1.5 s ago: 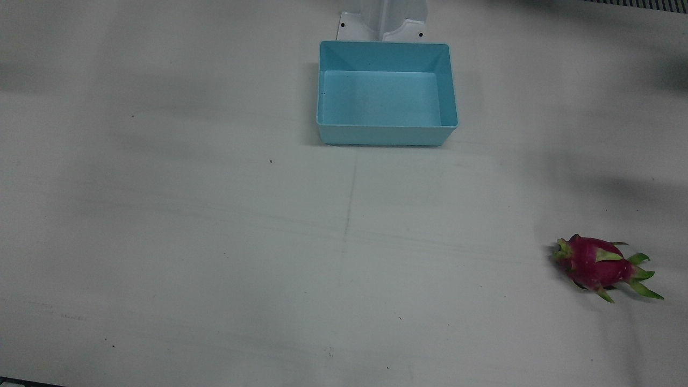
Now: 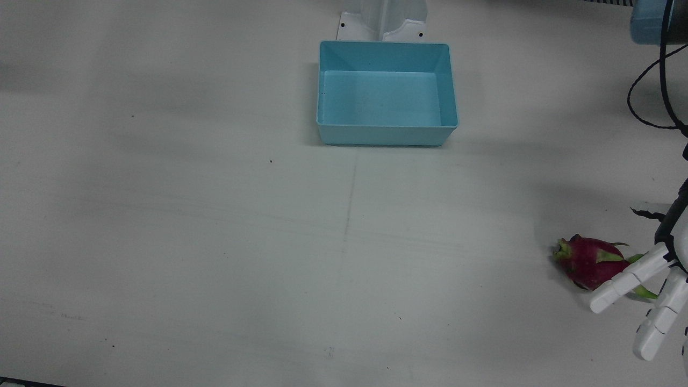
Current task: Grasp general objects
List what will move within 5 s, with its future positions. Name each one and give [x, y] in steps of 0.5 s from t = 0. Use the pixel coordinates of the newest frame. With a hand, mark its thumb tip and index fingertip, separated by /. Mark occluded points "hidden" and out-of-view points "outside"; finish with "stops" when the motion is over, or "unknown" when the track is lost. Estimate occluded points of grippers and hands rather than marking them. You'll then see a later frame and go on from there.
pink dragon fruit: [598, 264] [598, 264] [598, 264] [598, 264] [598, 264] [597, 262] [596, 259] [593, 253] [594, 244] [629, 213] [665, 182]
white five-fingered robot hand: [634, 209]/[595, 306] [616, 211]/[558, 295] [608, 216]/[544, 293] [609, 225]/[550, 299] [611, 233]/[556, 305] [613, 237]/[561, 304] [616, 239]/[566, 302] [614, 234]/[572, 288] [616, 226]/[582, 273] [647, 194]/[622, 249] [677, 162]/[662, 225]

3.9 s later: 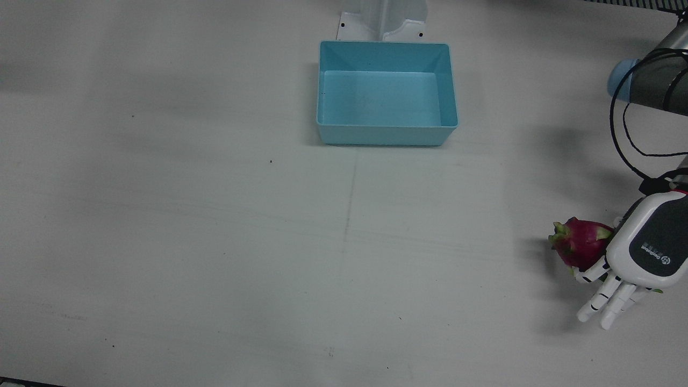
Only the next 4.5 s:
pink dragon fruit: [590, 247] [625, 216] [661, 185] [647, 151] [565, 110] [461, 68] [366, 31] [361, 52] [355, 73] [351, 86]
white five-fingered robot hand: [613, 229]/[577, 275] [643, 197]/[617, 251] [674, 165]/[657, 227] [660, 128]/[627, 193] [581, 91]/[531, 145] [480, 59]/[430, 93] [386, 29]/[336, 45] [373, 30]/[324, 43] [361, 31]/[311, 41] [353, 32]/[303, 40]

